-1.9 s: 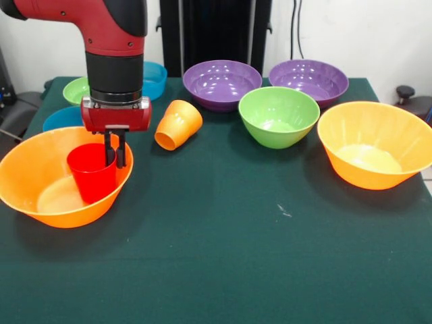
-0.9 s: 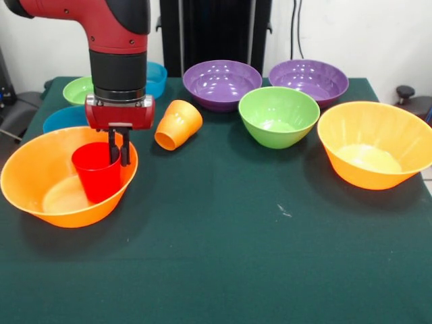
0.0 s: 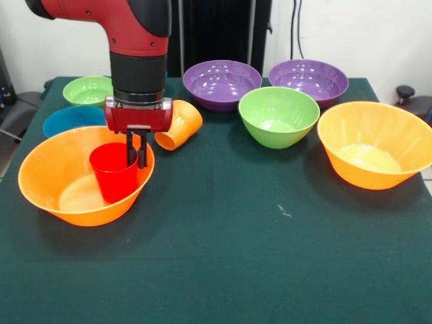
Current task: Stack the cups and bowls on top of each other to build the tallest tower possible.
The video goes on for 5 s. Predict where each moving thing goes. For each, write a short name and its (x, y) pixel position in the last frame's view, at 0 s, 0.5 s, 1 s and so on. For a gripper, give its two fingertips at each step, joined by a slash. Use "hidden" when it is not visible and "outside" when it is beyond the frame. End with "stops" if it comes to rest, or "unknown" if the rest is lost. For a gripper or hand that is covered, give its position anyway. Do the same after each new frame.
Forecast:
large orange bowl: (86, 175) (91, 174) (96, 174) (101, 174) (102, 174) (106, 174) (124, 174) (150, 175) (192, 178) (213, 179) (209, 179)
red cup: (115, 171) (119, 172) (124, 172) (129, 173) (130, 173) (134, 173) (151, 173) (177, 175) (216, 178) (236, 179) (225, 179)
gripper: (140, 168)/(140, 168) (145, 169)/(145, 169) (148, 169)/(148, 169) (154, 171)/(154, 171) (154, 171)/(154, 171) (159, 171)/(159, 171) (176, 172)/(176, 172) (201, 175)/(201, 175) (241, 176)/(241, 176) (259, 177)/(259, 177) (246, 179)/(246, 179)

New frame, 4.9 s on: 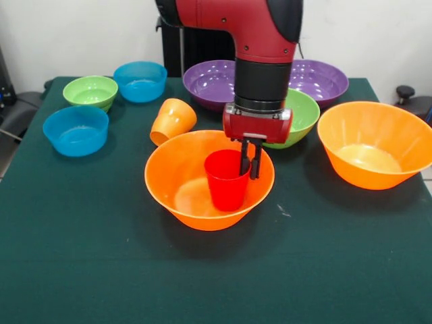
red cup: (227, 179) (216, 179) (205, 178) (202, 175) stops
gripper: (250, 178)/(250, 178) (231, 179)/(231, 179) (228, 179)/(204, 177) (227, 173)/(204, 171) (223, 140)/(200, 137) (218, 117)/(194, 115) (238, 114)/(213, 113) (261, 113)/(236, 112) (264, 110)/(240, 109) (284, 110)/(260, 110) (293, 113)/(269, 113)

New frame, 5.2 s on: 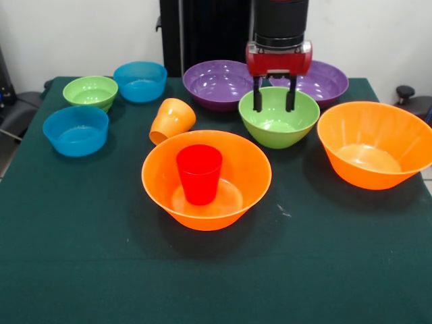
gripper: (285, 110)/(261, 110) (268, 97)/(245, 96) (261, 100)/(239, 98) (256, 104)/(234, 102) (251, 105)/(231, 103) (252, 111)/(233, 110) (250, 116)/(231, 114) (250, 116)/(231, 114) (244, 111)/(224, 109) (221, 97)/(199, 95) (203, 98)/(182, 95)

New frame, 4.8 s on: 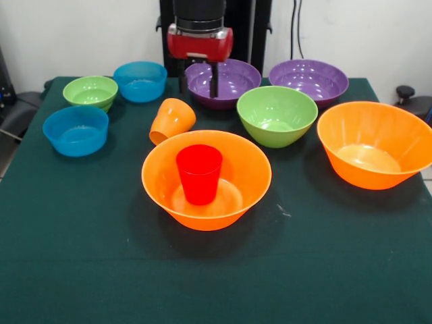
gripper: (213, 97)/(191, 95) (203, 99)/(183, 97) (204, 96)/(184, 95) (178, 87)/(159, 86) (178, 86)/(158, 85) (180, 92)/(160, 93) (168, 93)/(148, 93) (165, 90)/(145, 90) (153, 90)/(132, 90) (136, 94)/(115, 94) (133, 109)/(111, 109)

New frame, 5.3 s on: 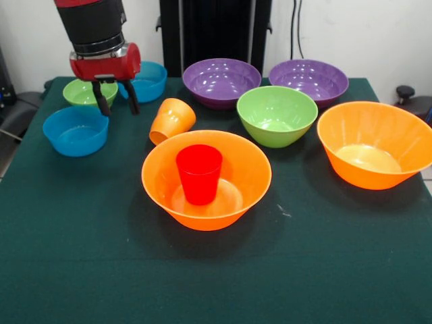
gripper: (135, 114)/(113, 115) (132, 114)/(111, 115) (124, 106)/(103, 107) (122, 109)/(101, 110) (120, 118)/(98, 119) (118, 129)/(96, 130) (121, 140)/(100, 141) (114, 147)/(114, 147) (111, 145)/(104, 146) (98, 138)/(76, 138) (87, 119)/(64, 119)

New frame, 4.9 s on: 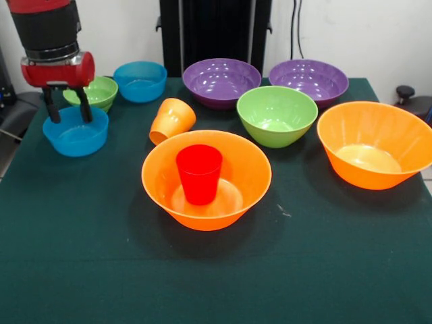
gripper: (87, 122)/(64, 122) (98, 109)/(76, 110) (107, 109)/(85, 110) (121, 118)/(100, 120) (136, 125)/(115, 128) (137, 129)/(116, 131) (114, 122)/(92, 124) (100, 116)/(76, 117) (107, 119)/(84, 119) (108, 119)/(85, 120) (116, 124)/(94, 125)

